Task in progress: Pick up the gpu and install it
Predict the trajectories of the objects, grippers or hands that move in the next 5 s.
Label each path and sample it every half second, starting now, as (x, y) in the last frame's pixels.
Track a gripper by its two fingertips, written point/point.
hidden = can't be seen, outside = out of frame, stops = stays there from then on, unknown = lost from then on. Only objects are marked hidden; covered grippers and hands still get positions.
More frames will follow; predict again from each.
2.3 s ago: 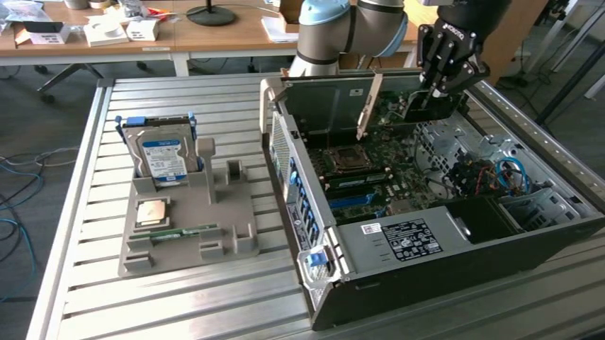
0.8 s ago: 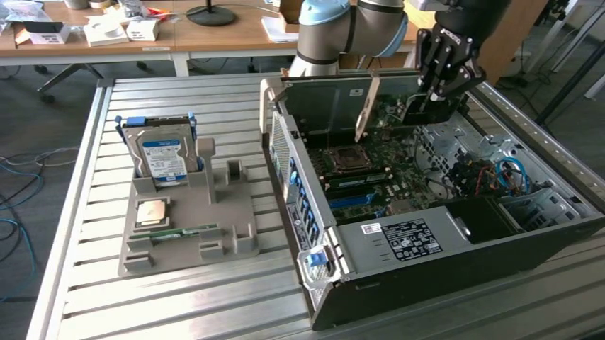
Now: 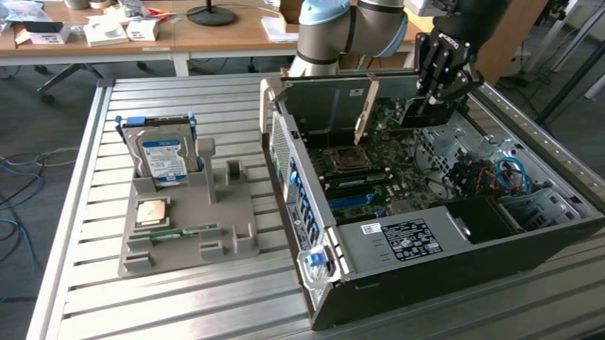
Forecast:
graphics card with metal bracket: (409, 109) (409, 109) (408, 110) (406, 110) (406, 110) (405, 110) (403, 112) (401, 113) (399, 116) (397, 119) (395, 122)
gripper: (419, 105)/(424, 111) (419, 105)/(424, 111) (417, 105)/(422, 112) (417, 105)/(422, 112) (417, 105)/(422, 112) (416, 105)/(421, 112) (413, 106)/(418, 112) (411, 108)/(416, 115) (408, 113)/(413, 120) (406, 118)/(411, 124) (405, 120)/(410, 127)

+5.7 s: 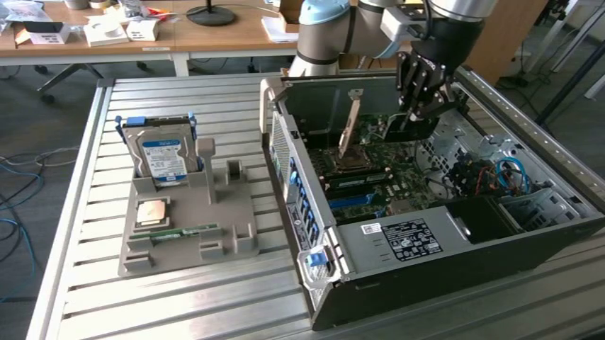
graphics card with metal bracket: (391, 126) (388, 129) (386, 132) (383, 135) (382, 137) (383, 139) (384, 141) (384, 142) (382, 146) (381, 150) (380, 152)
gripper: (402, 121)/(406, 127) (398, 122)/(403, 129) (396, 126)/(401, 133) (393, 131)/(398, 137) (392, 132)/(397, 139) (394, 134)/(398, 141) (395, 136)/(399, 143) (395, 137)/(399, 144) (394, 140)/(398, 147) (392, 144)/(396, 151) (390, 147)/(395, 153)

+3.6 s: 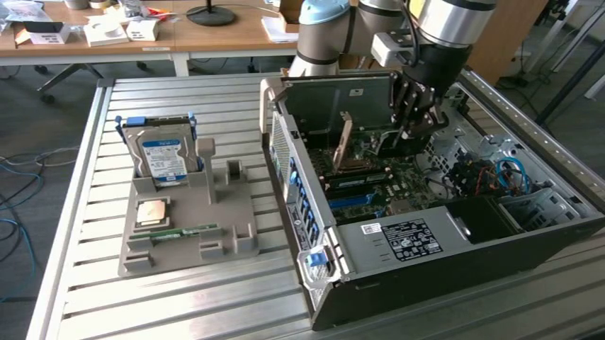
graphics card with metal bracket: (384, 143) (382, 146) (380, 150) (379, 152) (377, 154) (374, 157) (373, 158) (373, 159) (374, 162) (374, 164) (372, 167)
gripper: (395, 138)/(399, 144) (394, 141)/(398, 148) (392, 144)/(396, 151) (390, 147)/(395, 153) (388, 147)/(392, 154) (385, 150)/(389, 157) (383, 153)/(387, 160) (383, 153)/(387, 160) (384, 155)/(389, 162) (386, 157)/(390, 164) (384, 160)/(389, 167)

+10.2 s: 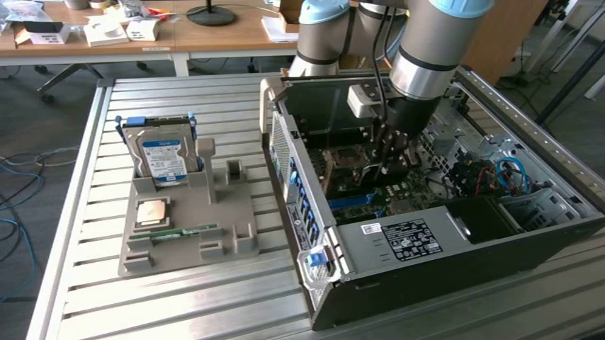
graphics card with metal bracket: (365, 177) (363, 178) (362, 178) (361, 178) (360, 178) (358, 179) (356, 179) (356, 179) stops
gripper: (377, 170)/(381, 177) (375, 173)/(379, 180) (375, 173)/(379, 180) (373, 173)/(377, 180) (372, 173)/(376, 181) (370, 174)/(374, 181) (369, 174)/(373, 181) stops

